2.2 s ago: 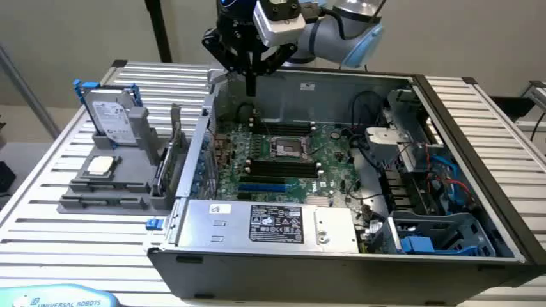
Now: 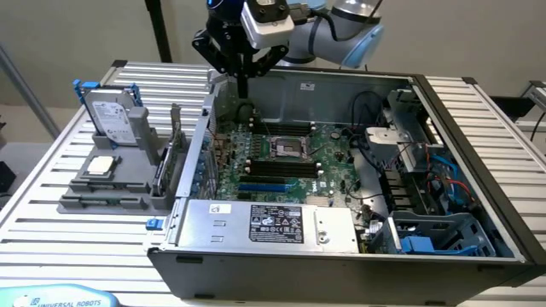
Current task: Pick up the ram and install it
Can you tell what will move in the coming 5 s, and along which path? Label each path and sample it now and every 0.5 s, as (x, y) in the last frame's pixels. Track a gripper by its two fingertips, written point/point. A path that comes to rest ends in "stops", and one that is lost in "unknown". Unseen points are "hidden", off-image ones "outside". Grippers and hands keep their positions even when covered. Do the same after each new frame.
gripper: (245, 95)/(244, 95) (230, 97)/(230, 97) (215, 97)/(214, 97) (199, 97)/(199, 97) (184, 97)/(184, 97) (169, 98)/(168, 98) (153, 99)/(153, 99) (138, 100)/(137, 100) (123, 102)/(122, 102) (108, 104)/(108, 104) (94, 107)/(93, 107)

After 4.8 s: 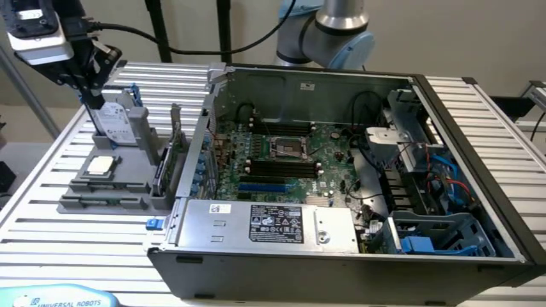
gripper: (99, 106)/(99, 106) (85, 108)/(85, 108) (72, 112)/(71, 111) (67, 112)/(67, 112) stops

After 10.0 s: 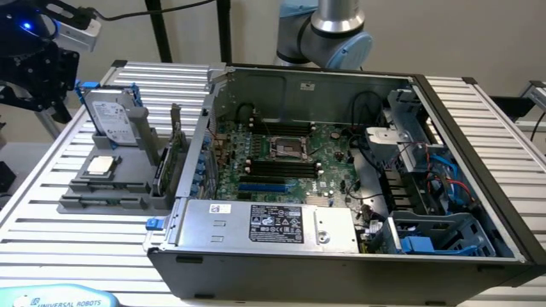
gripper: (64, 120)/(63, 120) (64, 122)/(64, 122) (65, 124)/(65, 125) (68, 128)/(68, 128) (71, 133)/(71, 134) (74, 140)/(73, 140) (79, 143)/(74, 150) (84, 147)/(77, 157) (88, 153)/(82, 162) (92, 158)/(86, 168) (94, 163)/(88, 173)

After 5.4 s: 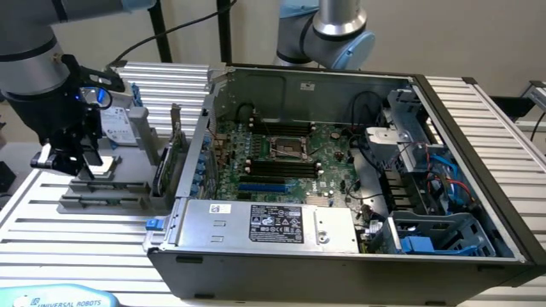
gripper: (96, 165)/(88, 179) (97, 170)/(90, 183) (99, 174)/(91, 188) (100, 178)/(93, 192) (102, 182)/(95, 195) (103, 185)/(97, 199) (105, 189)/(99, 202) (107, 192)/(101, 205) stops

